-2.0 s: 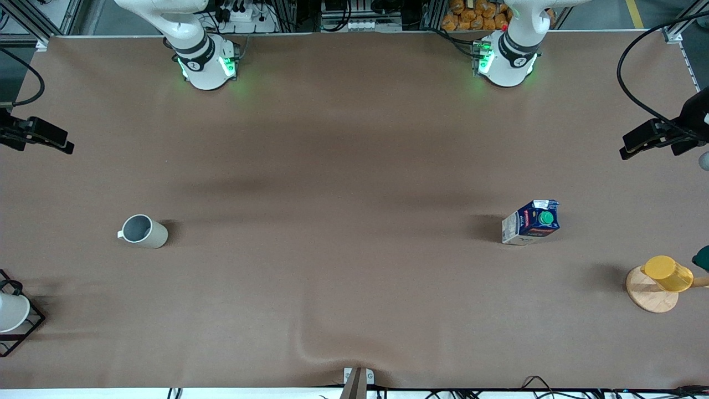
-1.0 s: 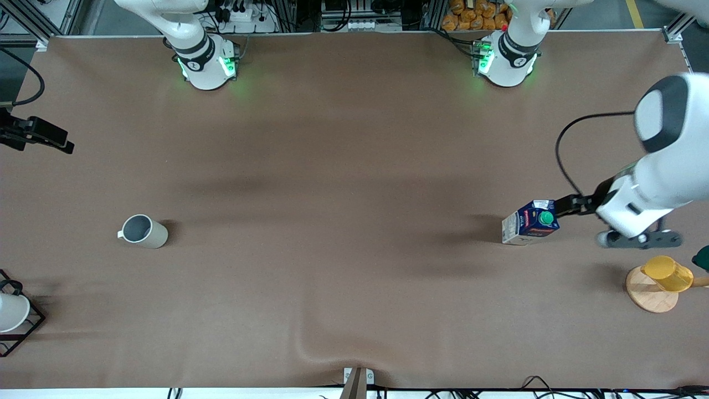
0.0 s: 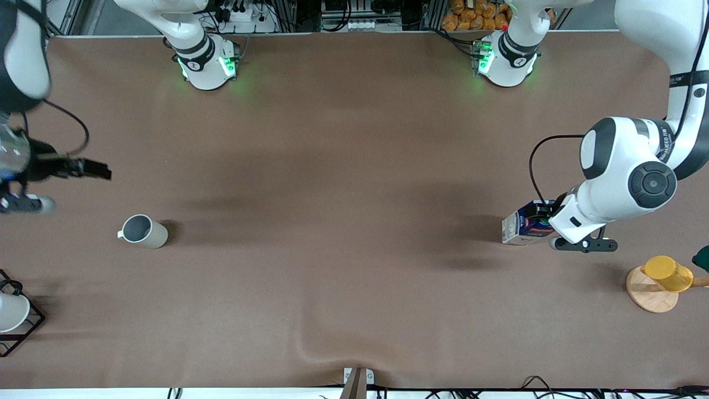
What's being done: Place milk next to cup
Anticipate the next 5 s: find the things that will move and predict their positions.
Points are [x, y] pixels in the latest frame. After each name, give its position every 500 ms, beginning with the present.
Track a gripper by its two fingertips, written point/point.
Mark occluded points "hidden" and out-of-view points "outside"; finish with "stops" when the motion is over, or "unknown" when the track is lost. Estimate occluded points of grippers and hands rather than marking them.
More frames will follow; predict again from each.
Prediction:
grey mug: [144, 231] [144, 231] [144, 231] [144, 231] [144, 231] [143, 236] [177, 248] [267, 248] [311, 254] [330, 236] [347, 214]
blue and white milk carton: [530, 223] [530, 223] [530, 223] [530, 226] [520, 230] [508, 229] [503, 225] [500, 220] [499, 204] [489, 198] [479, 193]
robot's left gripper: [530, 217]/[566, 218] [527, 216]/[561, 217] [531, 217]/[555, 218] [537, 219]/[553, 220] [528, 221]/[544, 222] [512, 216]/[529, 216] [508, 213]/[525, 213] [507, 207]/[524, 208] [506, 191]/[523, 192] [502, 186]/[519, 186] [485, 180]/[503, 180]
robot's right gripper: [67, 172]/[107, 174] [105, 209]/[138, 208] [118, 224]/[148, 220] [134, 227]/[163, 223] [144, 229]/[161, 227] [150, 231]/[152, 231] [179, 239]/[180, 239] [277, 230]/[278, 229] [315, 238]/[316, 237] [342, 212]/[343, 211] [356, 195]/[357, 194]

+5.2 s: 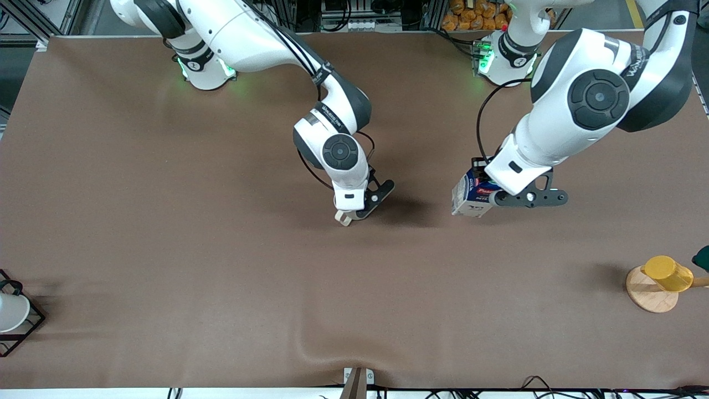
blue and white milk carton: [475, 192] [467, 187] [458, 181] [445, 175] [415, 167] [385, 159] [364, 156] [357, 158] stops
robot's left gripper: [481, 179]/[499, 178] [475, 176]/[492, 176] [472, 173]/[490, 173] [445, 161]/[462, 160] [407, 149]/[423, 147] [368, 147]/[382, 144] [354, 148]/[369, 146] [347, 153]/[362, 151] [348, 156]/[363, 154] [341, 154]/[367, 151] [342, 153]/[378, 147]
robot's right gripper: [358, 190]/[359, 189] [357, 186]/[361, 183] [349, 191]/[371, 176] [296, 197]/[329, 181] [200, 199]/[238, 189] [119, 171]/[159, 164] [58, 145]/[101, 139] [39, 137]/[81, 133] [37, 136]/[79, 133] [38, 139]/[81, 135] [32, 139]/[77, 135]

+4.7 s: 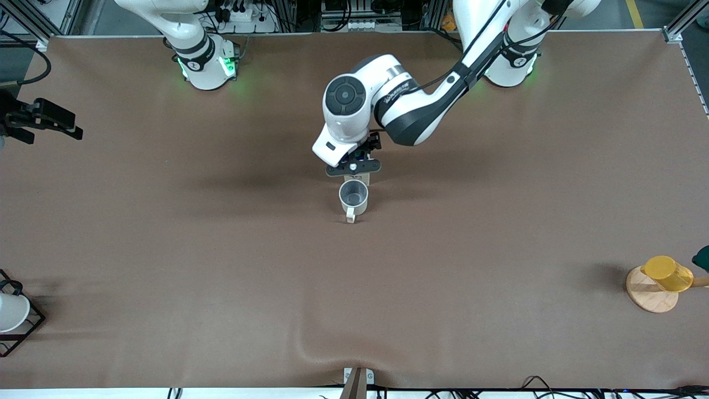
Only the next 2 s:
robot's left gripper: [335, 154]/[367, 150] [386, 159]/[424, 148] [506, 189]/[547, 174] [583, 184]/[631, 174] [616, 168]/[667, 161]

